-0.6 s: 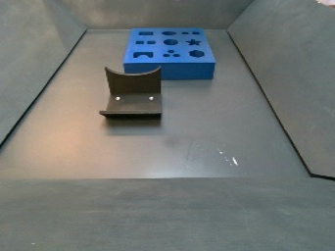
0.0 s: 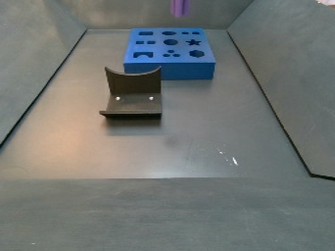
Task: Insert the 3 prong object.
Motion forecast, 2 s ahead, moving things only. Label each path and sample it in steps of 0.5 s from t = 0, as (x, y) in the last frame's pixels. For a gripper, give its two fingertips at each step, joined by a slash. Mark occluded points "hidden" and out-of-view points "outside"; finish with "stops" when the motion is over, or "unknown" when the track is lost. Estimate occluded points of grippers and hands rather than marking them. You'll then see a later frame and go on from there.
purple three-prong peg: (180, 2) (180, 10) (179, 21) (166, 25) (173, 27)
robot gripper: outside outside outside (173, 7)/(154, 5) (183, 8)/(164, 6)

